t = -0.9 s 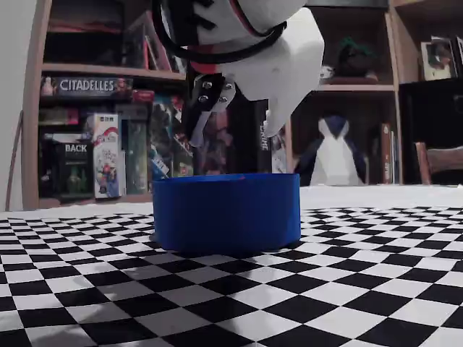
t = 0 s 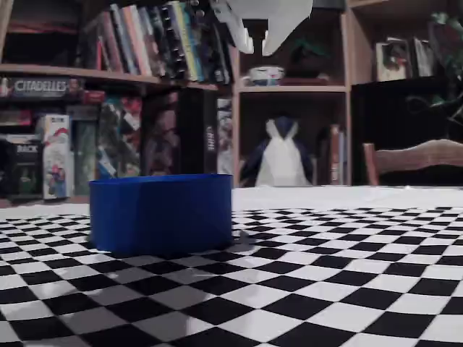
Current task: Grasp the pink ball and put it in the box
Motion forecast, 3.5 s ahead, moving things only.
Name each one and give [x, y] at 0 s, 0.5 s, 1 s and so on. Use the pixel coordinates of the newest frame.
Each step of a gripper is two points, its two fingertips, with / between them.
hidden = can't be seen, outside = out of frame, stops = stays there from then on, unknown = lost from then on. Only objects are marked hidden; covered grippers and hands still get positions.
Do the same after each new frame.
white robot gripper: [250, 52]/[265, 54] [252, 54]/[260, 57] [254, 56]/[254, 59] [256, 103]/[256, 108] [258, 150]/[259, 157] [260, 197]/[261, 205] stops

